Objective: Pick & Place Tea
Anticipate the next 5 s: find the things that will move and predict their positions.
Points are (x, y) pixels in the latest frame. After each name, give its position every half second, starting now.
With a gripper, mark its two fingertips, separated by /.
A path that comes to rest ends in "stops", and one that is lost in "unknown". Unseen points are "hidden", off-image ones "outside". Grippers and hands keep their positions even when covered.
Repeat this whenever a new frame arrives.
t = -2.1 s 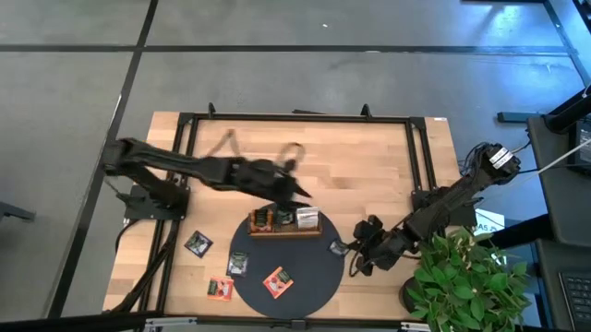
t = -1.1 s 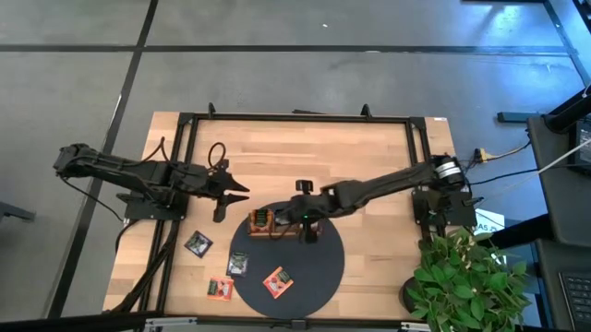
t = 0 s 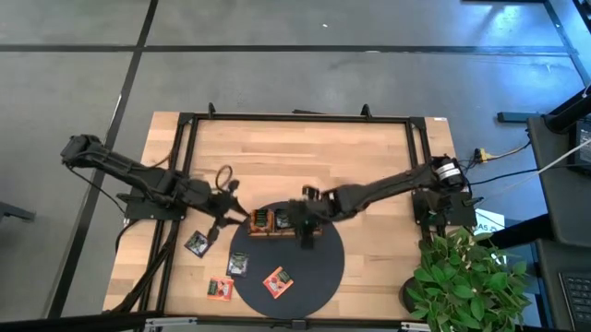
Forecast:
orange tea packet: (278, 282) (278, 282) (277, 282) (278, 281) (279, 280) (280, 276) (280, 269) (271, 241) (263, 215) stops
robot's left gripper: (251, 217)/(249, 223) (263, 261)/(259, 267) (270, 278)/(266, 283) (275, 283)/(271, 288) (281, 277)/(277, 282) (281, 276)/(278, 282) (278, 275)/(274, 281) (256, 239)/(253, 245) (242, 218)/(241, 224) (245, 213)/(244, 219) (248, 210)/(247, 216)
robot's right gripper: (291, 224)/(293, 215) (289, 268)/(292, 260) (290, 282)/(295, 276) (288, 283)/(293, 277) (286, 281)/(292, 276) (290, 278)/(292, 275) (292, 274)/(292, 274) (279, 236)/(279, 236) (272, 213)/(272, 213) (272, 217)/(272, 217) (271, 214)/(271, 209)

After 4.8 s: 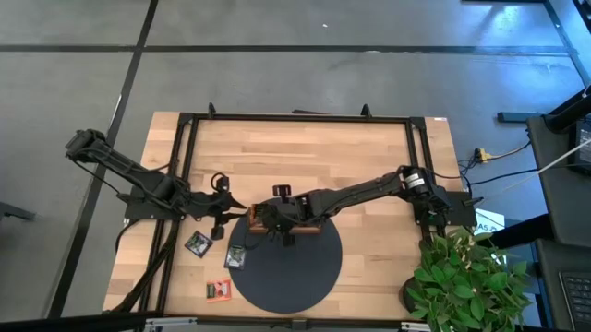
orange tea packet: (260, 215) (260, 218) (261, 218) (261, 217) (261, 216) (262, 216) (264, 217) (266, 217) (269, 217) stops
dark green tea packet: (235, 257) (235, 257) (235, 257) (235, 257) (235, 257) (237, 256) (240, 255) (244, 255) (248, 255) (252, 255) (254, 255)
round dark mat: (284, 255) (284, 255) (284, 255) (284, 255) (284, 255) (285, 255) (288, 254) (291, 253) (295, 253) (299, 253) (301, 253)
robot's left gripper: (246, 209)/(246, 215) (253, 210)/(253, 216) (261, 213)/(260, 219) (261, 219)/(260, 225) (242, 234)/(241, 239) (237, 242)/(236, 248) (236, 242)/(235, 248) (244, 247)/(243, 253) (247, 244)/(246, 249) stops
robot's right gripper: (271, 216)/(271, 215) (276, 216)/(276, 207) (287, 215)/(289, 206) (288, 212)/(289, 204) (288, 211)/(289, 203) (286, 213)/(288, 204) (281, 219)/(282, 211) (272, 227)/(273, 218) (268, 250)/(267, 240) (264, 263)/(260, 247) (262, 267)/(256, 252)

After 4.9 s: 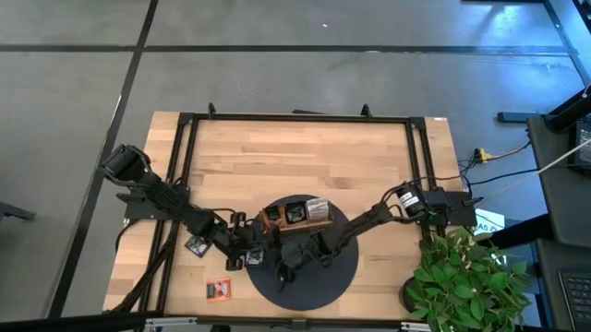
dark green tea packet: (254, 255) (254, 255) (254, 255) (253, 255) (249, 268) (280, 326) (294, 326) (316, 325) (298, 322) (280, 297) (276, 283)
robot's left gripper: (249, 242)/(249, 248) (250, 242)/(249, 248) (250, 242)/(250, 248) (250, 242)/(250, 248) (248, 244)/(246, 250) (252, 281)/(246, 287) (259, 298)/(252, 304) (282, 304)/(276, 309) (277, 309)/(270, 313) (270, 303)/(267, 307) (267, 285)/(266, 290)
robot's right gripper: (261, 265)/(256, 249) (266, 267)/(260, 255) (263, 263)/(258, 253) (259, 261)/(259, 259) (255, 268)/(255, 268) (278, 330)/(278, 330) (293, 327)/(293, 327) (314, 320)/(313, 320) (298, 315)/(297, 315) (281, 304)/(281, 303) (277, 280)/(277, 279)

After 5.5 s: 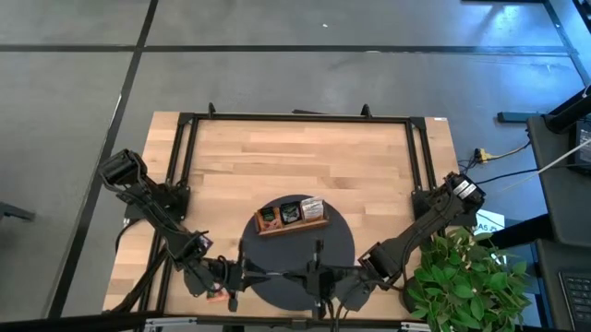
dark green tea packet: (274, 274) (273, 276) (282, 267) (285, 257) (286, 255) (285, 255) (281, 254) (278, 254) (280, 241) (285, 221) (289, 215)
robot's left gripper: (271, 275)/(270, 279) (273, 270)/(272, 278) (267, 272)/(266, 282) (269, 268)/(266, 277) (273, 255)/(274, 261) (275, 255)/(275, 261) (276, 258)/(275, 265) (274, 263)/(274, 264) (266, 247)/(266, 248) (271, 235)/(271, 236) (279, 228)/(279, 228)
robot's right gripper: (284, 274)/(284, 273) (282, 277)/(282, 277) (289, 274)/(289, 274) (289, 263)/(289, 263) (292, 268)/(292, 268) (289, 263)/(288, 263) (285, 259)/(285, 259) (281, 271)/(280, 271) (292, 259)/(296, 249) (295, 236)/(294, 223) (291, 234)/(290, 220)

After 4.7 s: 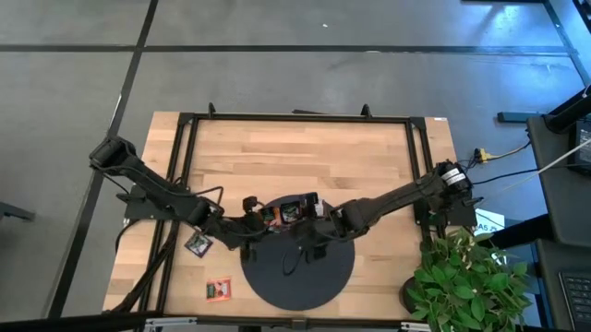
dark tea packet: (199, 243) (199, 243) (199, 243) (199, 243) (199, 243) (199, 243) (199, 243) (199, 243) hidden (200, 244) (210, 248)
robot's left gripper: (274, 231)/(274, 231) (279, 231)/(279, 232) (281, 235)/(281, 236) (267, 229)/(267, 231) (265, 232)/(264, 234) (264, 232)/(264, 234) (263, 232)/(263, 234) (253, 232)/(253, 233) (215, 225)/(216, 226) (197, 242)/(198, 243) (197, 247)/(198, 248)
robot's right gripper: (296, 231)/(294, 218) (289, 234)/(289, 221) (286, 234)/(286, 233) (293, 217)/(293, 217) (293, 217)/(293, 217) (292, 217)/(292, 216) (292, 205)/(291, 198) (293, 211)/(291, 204) (295, 213)/(294, 206) stops

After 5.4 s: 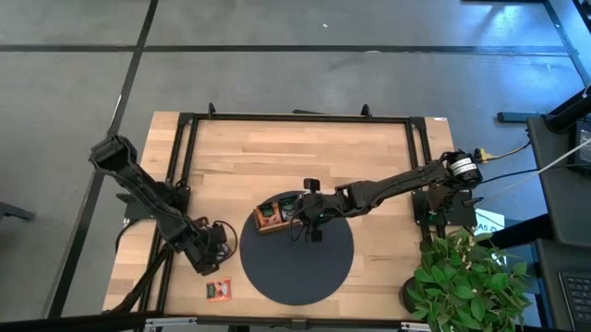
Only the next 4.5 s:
dark tea packet: (218, 251) (232, 254) (237, 257) (235, 257) (235, 263) (236, 264) (242, 264) (250, 264) (249, 269) (248, 270)
round dark mat: (296, 248) (296, 248) (295, 248) (285, 251) (285, 251) (285, 251) (283, 251) stops
robot's left gripper: (216, 249)/(216, 251) (231, 251)/(231, 252) (237, 255)/(237, 257) (235, 262)/(235, 264) (239, 259)/(238, 261) (236, 262)/(235, 264) (247, 261)/(246, 263) (254, 261)/(253, 263) (250, 266)/(250, 268) (245, 265)/(244, 267)
robot's right gripper: (293, 216)/(293, 208) (299, 236)/(298, 228) (311, 253)/(310, 246) (302, 256)/(301, 249) (303, 256)/(301, 249) (301, 256)/(300, 249) (297, 254)/(295, 247) (294, 254)/(293, 247) (275, 240)/(274, 233) (273, 229)/(272, 221)

